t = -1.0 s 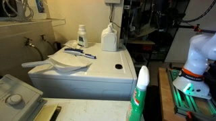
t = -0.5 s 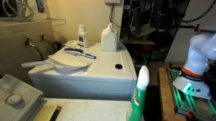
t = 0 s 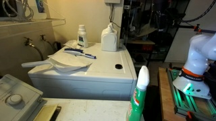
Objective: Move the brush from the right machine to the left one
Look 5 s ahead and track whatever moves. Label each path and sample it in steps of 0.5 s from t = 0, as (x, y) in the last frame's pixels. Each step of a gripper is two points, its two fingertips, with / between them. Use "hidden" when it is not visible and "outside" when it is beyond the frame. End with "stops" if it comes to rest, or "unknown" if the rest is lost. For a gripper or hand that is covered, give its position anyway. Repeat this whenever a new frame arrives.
blue and white scrub brush: (79, 53) (79, 53) (79, 53) (79, 53) (79, 53) (78, 53) (78, 53) (77, 53) (77, 53) (78, 53) (80, 47)
gripper: (156, 28)/(159, 35) (126, 23)/(125, 29) (109, 28)/(105, 33) (102, 33)/(98, 37) (93, 44)/(89, 49) (92, 50)/(88, 55) (91, 53)/(89, 57) (90, 55)/(89, 56) (91, 54)/(88, 58) (90, 54)/(89, 56) (88, 39)/(87, 41)

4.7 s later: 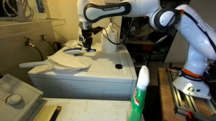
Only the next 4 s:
blue and white scrub brush: (78, 51) (82, 43) (87, 39) (90, 37) (94, 46) (98, 61) (93, 84) (81, 104) (78, 110)
gripper: (90, 50)/(89, 52) (89, 32)/(87, 32) (93, 25)/(91, 25) (98, 20)/(96, 20) (103, 22)/(103, 23) (106, 31)/(108, 33) (103, 53)/(109, 57) (80, 84)/(87, 90) (89, 82)/(94, 85)

